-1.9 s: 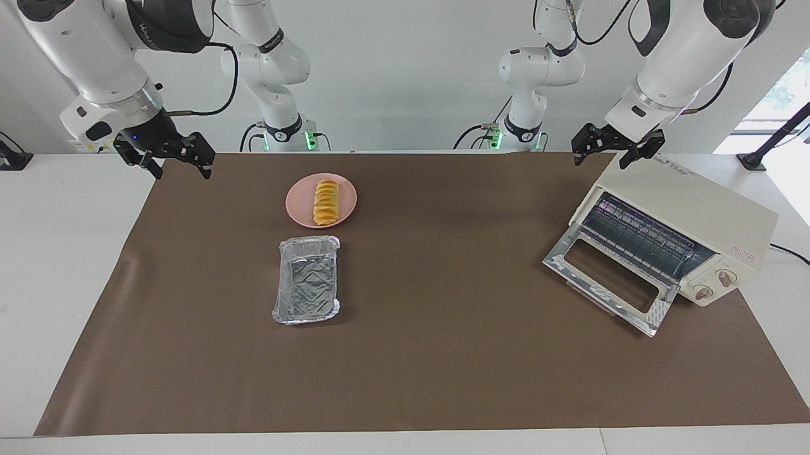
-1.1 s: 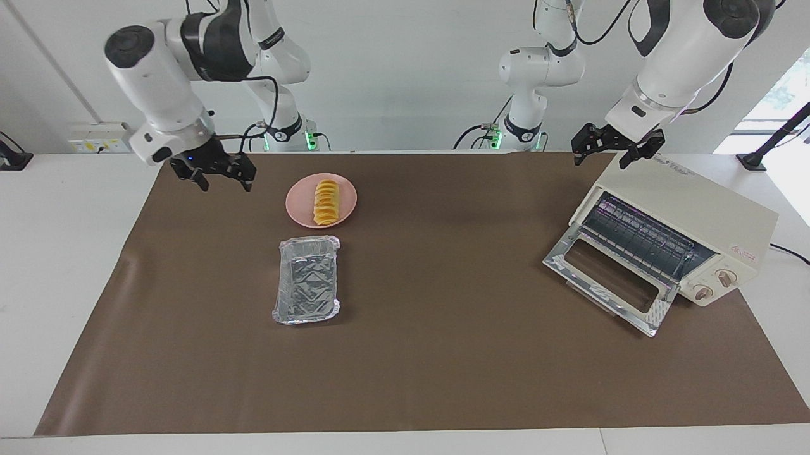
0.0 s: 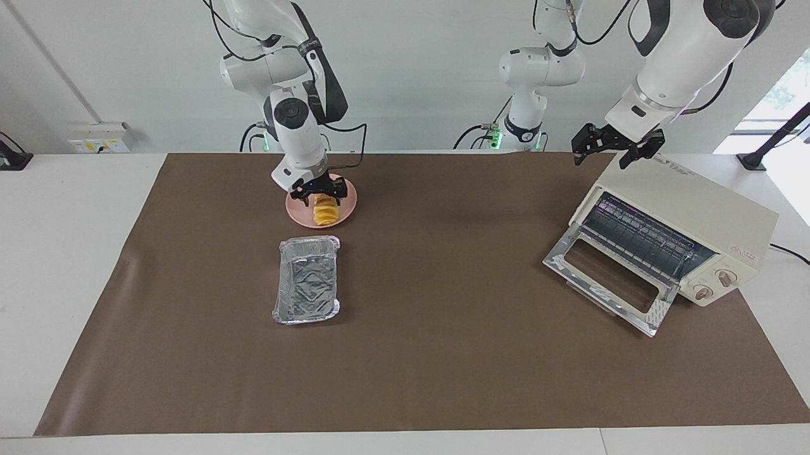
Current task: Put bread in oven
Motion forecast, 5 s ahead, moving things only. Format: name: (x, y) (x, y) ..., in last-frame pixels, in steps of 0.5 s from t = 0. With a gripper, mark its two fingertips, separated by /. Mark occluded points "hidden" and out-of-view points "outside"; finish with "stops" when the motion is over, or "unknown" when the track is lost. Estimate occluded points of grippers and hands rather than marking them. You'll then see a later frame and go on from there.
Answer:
yellow ridged bread loaf: (327, 202) (327, 205) (315, 193) (280, 240) (298, 271) (314, 282) (319, 284) (321, 283) (321, 281) (321, 281) (315, 281)
robot's right gripper: (308, 205)/(337, 204) (323, 204)/(331, 204) (317, 189)/(320, 189) (271, 235)/(275, 234) (293, 269)/(297, 269) (311, 276)/(314, 276) (313, 281)/(320, 280) (290, 273)/(324, 267) (249, 277)/(286, 273) (263, 282)/(291, 279) (276, 281)/(281, 281)

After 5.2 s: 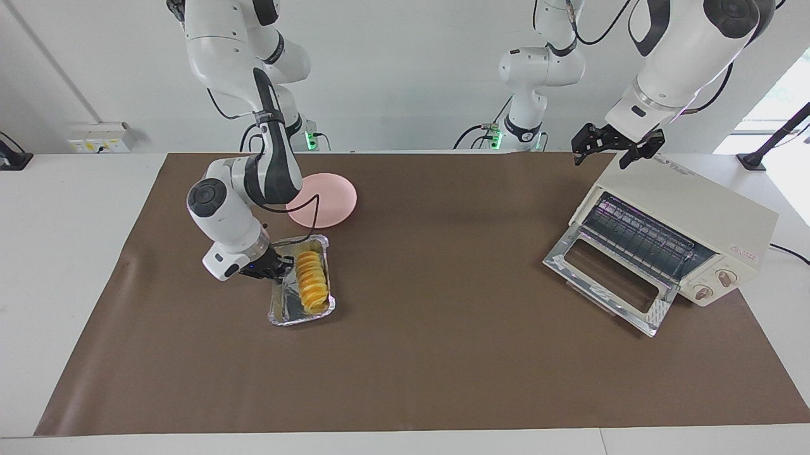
yellow ridged bread loaf: (311, 281) (330, 285) (409, 269) (460, 269) (464, 276) stops
aluminium foil tray: (300, 279) (321, 283) (406, 266) (459, 267) (462, 275) stops
robot's left gripper: (580, 162)/(622, 165) (580, 162)/(622, 165) (580, 162)/(622, 165) (580, 162)/(622, 165) (580, 162)/(622, 165) (580, 162)/(622, 165) (580, 162)/(622, 165) (580, 162)/(622, 165) (579, 161)/(621, 164) (548, 166)/(589, 168) (440, 223)/(479, 222)
robot's right gripper: (278, 281)/(279, 281) (294, 281)/(295, 281) (378, 260)/(379, 260) (429, 271)/(430, 270) (428, 274)/(433, 273) (400, 272)/(433, 270) (350, 244)/(389, 243) (254, 217)/(294, 214) (209, 186)/(251, 183) (192, 178)/(237, 177) (179, 180)/(223, 181)

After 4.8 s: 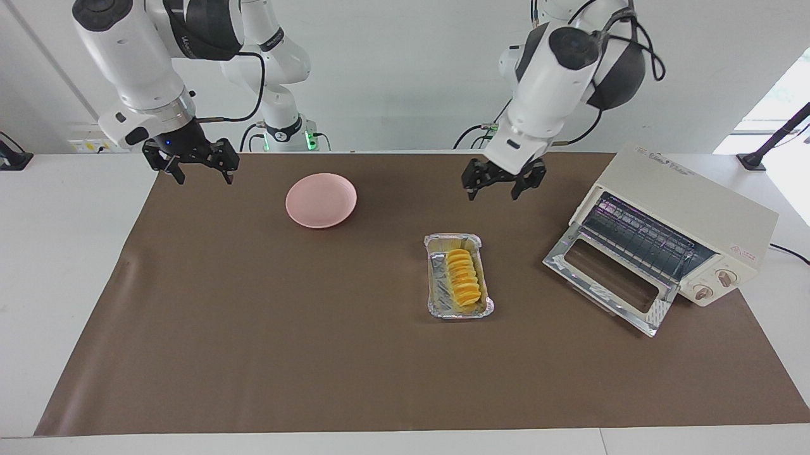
yellow ridged bread loaf: (463, 278) (463, 278) (463, 278) (464, 277) (466, 276) (475, 278) (536, 269) (599, 259) (629, 250) (632, 241) (633, 238)
aluminium foil tray: (458, 276) (458, 276) (458, 276) (459, 276) (462, 276) (471, 278) (533, 270) (598, 261) (629, 253) (632, 246) (632, 243)
robot's left gripper: (475, 196)/(515, 196) (423, 255)/(460, 253) (414, 273)/(450, 269) (418, 277)/(449, 273) (432, 276)/(433, 276) (441, 272)/(442, 272) (503, 272)/(503, 272) (581, 267)/(581, 266) (624, 265)/(624, 264) (622, 256)/(622, 255) (623, 254)/(623, 253)
robot's right gripper: (184, 180)/(229, 180) (185, 179)/(229, 179) (184, 180)/(227, 179) (178, 182)/(223, 181) (179, 182)/(223, 182) (179, 179)/(223, 179) (177, 175)/(222, 175) (173, 173)/(218, 174) stops

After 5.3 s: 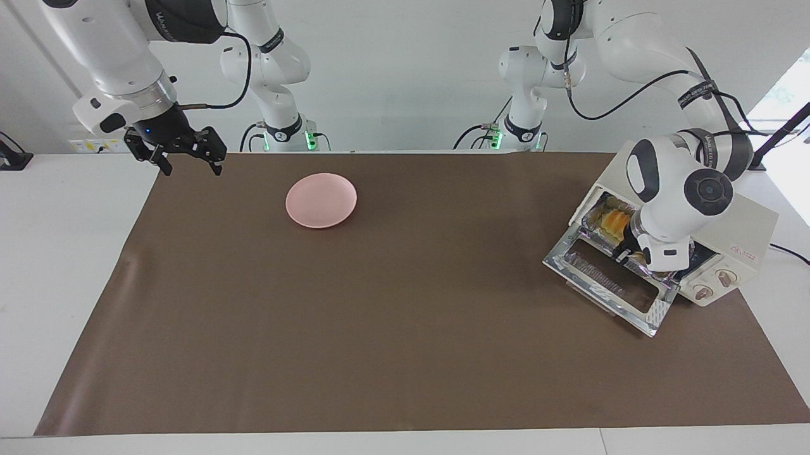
robot's left gripper: (619, 253)/(620, 253) (623, 252)/(623, 252) (631, 250)/(631, 250) (633, 250)/(633, 250) (630, 259)/(644, 245) (633, 270)/(666, 250) (615, 259)/(653, 245) (621, 213)/(662, 203) (606, 178)/(648, 173) (600, 169)/(641, 165) (604, 166)/(645, 161)

